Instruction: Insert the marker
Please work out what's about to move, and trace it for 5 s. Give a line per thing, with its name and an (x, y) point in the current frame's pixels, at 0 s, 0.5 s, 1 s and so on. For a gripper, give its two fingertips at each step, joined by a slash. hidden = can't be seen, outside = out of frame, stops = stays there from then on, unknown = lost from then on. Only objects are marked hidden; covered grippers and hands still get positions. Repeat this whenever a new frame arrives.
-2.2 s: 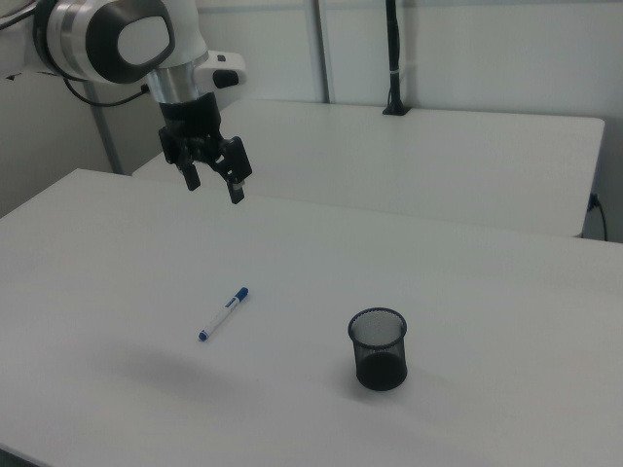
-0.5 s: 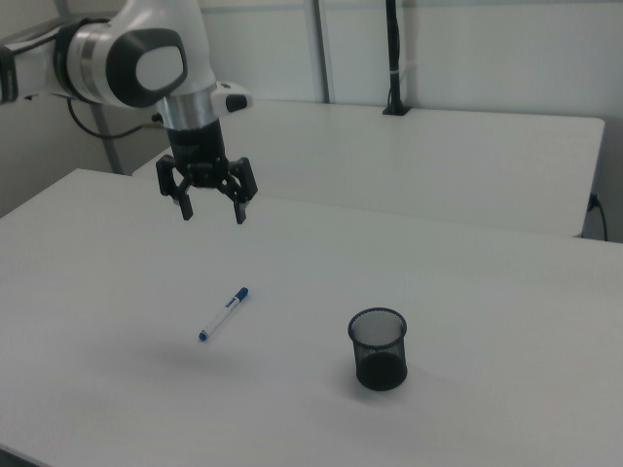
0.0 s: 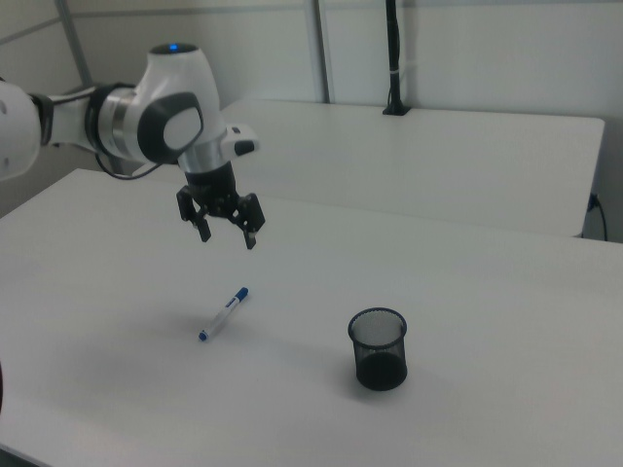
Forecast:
blue and white marker: (224, 314) (224, 314) (224, 314) (223, 313) (227, 310) (272, 288) (318, 267) (353, 257) (366, 272) (379, 287) (387, 298)
gripper: (251, 245)/(209, 239) (252, 278)/(218, 271) (258, 294)/(230, 286) (250, 300)/(236, 296) (243, 295)/(237, 293) (281, 225)/(276, 223) (338, 209)/(330, 207) (376, 226)/(367, 223) (389, 244)/(379, 242) (406, 262)/(396, 260) (400, 265)/(391, 263)

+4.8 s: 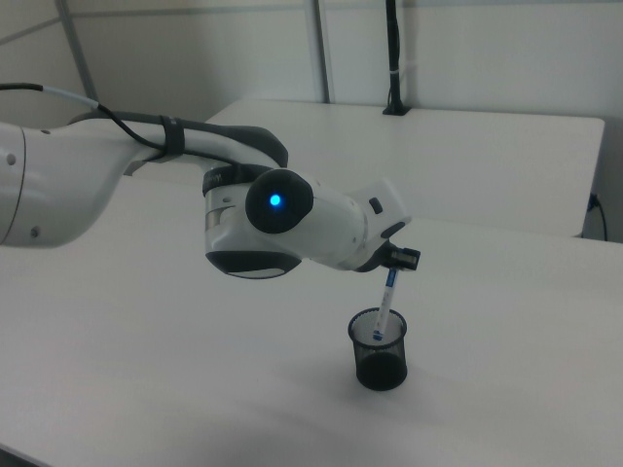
blue and white marker: (387, 297) (386, 301) (384, 306) (381, 319) (378, 334) stops
gripper: (403, 264)/(393, 262) (396, 269)/(387, 267) (396, 274)/(387, 272) (404, 281)/(380, 276) (416, 269)/(375, 259) (399, 226)/(349, 207) (394, 206)/(343, 188) (393, 199)/(338, 181) (373, 195)/(318, 172) (343, 193)/(295, 161) (297, 185)/(254, 153)

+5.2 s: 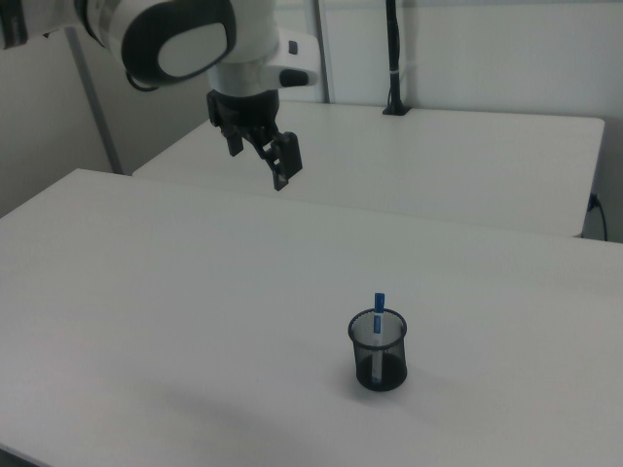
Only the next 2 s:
gripper: (281, 185)/(240, 154) (255, 184)/(219, 158) (260, 188)/(222, 176) (267, 193)/(226, 185) (266, 193)/(225, 185)

